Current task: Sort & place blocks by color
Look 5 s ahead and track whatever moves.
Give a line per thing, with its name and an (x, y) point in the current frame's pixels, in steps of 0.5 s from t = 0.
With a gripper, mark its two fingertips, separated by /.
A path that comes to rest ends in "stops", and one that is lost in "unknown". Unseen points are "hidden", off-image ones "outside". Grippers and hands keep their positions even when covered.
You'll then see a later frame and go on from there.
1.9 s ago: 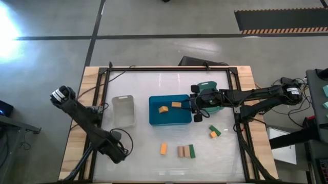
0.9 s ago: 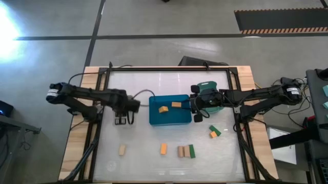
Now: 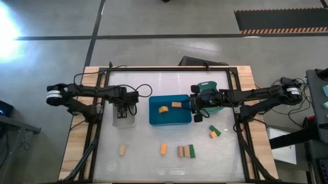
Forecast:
robot's left gripper: (123, 102)/(123, 107) (124, 101)/(124, 106) (133, 98)/(134, 103) (136, 100)/(137, 105) (141, 105)/(142, 111) (147, 121)/(149, 126) (139, 145)/(142, 149) (122, 156)/(126, 159) (119, 148)/(125, 152) (118, 147)/(125, 151) (119, 148)/(122, 150)

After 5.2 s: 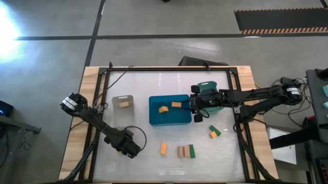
robot's left gripper: (119, 148)/(123, 150) (120, 142)/(122, 146) (123, 113)/(123, 117) (124, 110)/(123, 114) (123, 110)/(123, 114) (126, 107)/(126, 113) (136, 103)/(137, 109) (148, 108)/(149, 114) (151, 109)/(152, 116) stops
robot's right gripper: (182, 108)/(182, 103) (183, 108)/(182, 103) (182, 108)/(182, 103) (183, 108)/(182, 103) (183, 108)/(182, 103) (182, 108)/(182, 103) (187, 112)/(187, 108) (204, 125)/(204, 121) (212, 134)/(211, 129) (214, 138)/(212, 132) (212, 134)/(210, 131)

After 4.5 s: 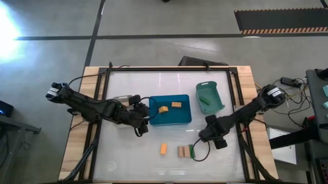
robot's left gripper: (151, 109)/(152, 116) (152, 109)/(154, 116) (149, 98)/(153, 104) (147, 99)/(150, 105) stops
robot's right gripper: (214, 138)/(212, 132) (212, 134)/(210, 131) (194, 114)/(194, 110) (188, 110)/(188, 106) (182, 111)/(182, 107) (180, 114)/(180, 111) (181, 114)/(180, 108) (186, 114)/(187, 108) (205, 127)/(208, 123) (214, 131)/(218, 127) (212, 131)/(215, 127)

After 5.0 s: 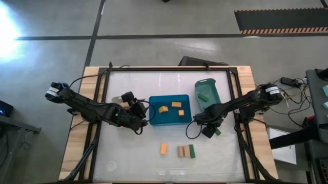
green block: (215, 130) (215, 129) hidden hidden hidden hidden hidden (203, 90) stops
robot's left gripper: (145, 100)/(148, 106) (145, 100)/(148, 106) (145, 100)/(148, 106) (145, 100)/(149, 106) (145, 100)/(149, 106) (145, 100)/(149, 106) (146, 100)/(149, 106) (146, 100)/(149, 106) (149, 103)/(153, 109) (151, 106)/(155, 112) (151, 106)/(155, 112)
robot's right gripper: (212, 131)/(215, 127) (212, 130)/(214, 128) (207, 130)/(209, 128) (196, 108)/(197, 105) (202, 92)/(204, 90) (202, 93)/(204, 89) (199, 104)/(201, 100) (192, 137)/(191, 130) (193, 153)/(190, 143) (190, 157)/(188, 147) (190, 156)/(188, 146)

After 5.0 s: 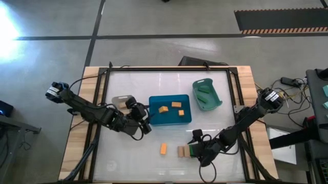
plain wooden block: (187, 151) (187, 151) (187, 151) (187, 151) (187, 151) (187, 150) (187, 144) (179, 131) (173, 129) (171, 128) (170, 126)
wooden cylinder: (181, 152) (181, 152) (181, 152) (181, 152) (181, 152) (180, 152) (177, 152) (172, 152) (169, 152) stops
robot's left gripper: (151, 106)/(155, 112) (151, 106)/(155, 112) (151, 106)/(155, 112) (151, 106)/(155, 112) (151, 106)/(155, 112) (151, 106)/(155, 113) (153, 107)/(156, 114) (160, 112)/(162, 119) (170, 122)/(171, 130) (167, 123)/(167, 131) (168, 122)/(168, 133)
robot's right gripper: (190, 156)/(188, 146) (186, 152)/(185, 150) (186, 151)/(186, 151) (191, 155)/(189, 148) (189, 159)/(187, 147) (186, 158)/(184, 147) (186, 151)/(185, 141) (178, 136)/(174, 128) (173, 134)/(168, 127) (173, 131)/(168, 124) (172, 130)/(167, 123)

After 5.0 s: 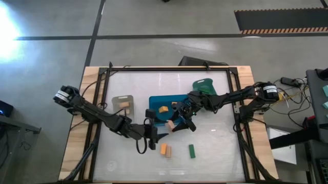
plain wooden block: (170, 126) (170, 126) (172, 128) (167, 126) (149, 115) hidden hidden hidden hidden hidden hidden
robot's left gripper: (168, 122)/(168, 133) (173, 125)/(173, 135) (172, 126)/(172, 132) (171, 126)/(171, 130) (139, 109)/(141, 113) (124, 110)/(125, 113) (123, 112)/(124, 116) stops
robot's right gripper: (172, 130)/(167, 123) (172, 129)/(167, 123) (174, 132)/(169, 126) (174, 129)/(168, 122) (178, 118)/(174, 110) (179, 116)/(175, 107) (179, 116)/(175, 107) (179, 116)/(175, 108) (179, 116)/(175, 108) (179, 116)/(175, 108) (186, 131)/(184, 125)

